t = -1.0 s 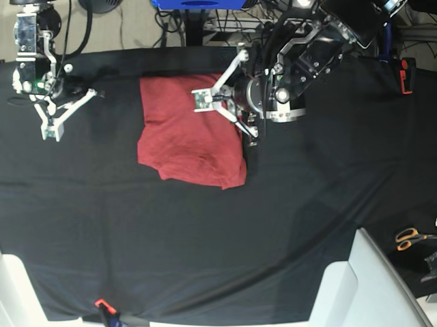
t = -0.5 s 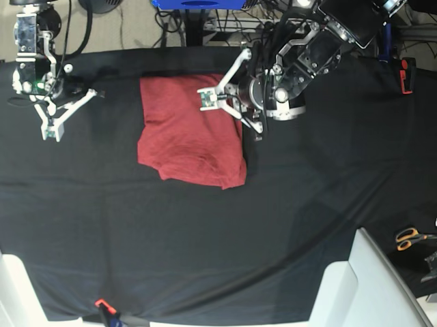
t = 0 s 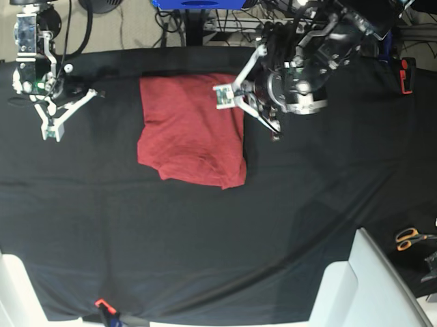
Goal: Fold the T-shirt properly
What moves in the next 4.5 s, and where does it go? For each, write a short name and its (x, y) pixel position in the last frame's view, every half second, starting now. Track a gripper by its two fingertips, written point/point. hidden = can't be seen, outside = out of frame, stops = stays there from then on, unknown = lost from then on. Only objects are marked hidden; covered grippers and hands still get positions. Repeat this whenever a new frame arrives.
robot's left gripper: (245, 90)/(245, 90) (268, 59)/(268, 59) (276, 2)/(276, 2) outside outside outside (271, 4)/(271, 4) stops
robot's right gripper: (77, 104)/(76, 104) (71, 109)/(71, 109) (36, 59)/(35, 59) outside outside (92, 4)/(92, 4) (91, 17)/(90, 17) outside outside unknown

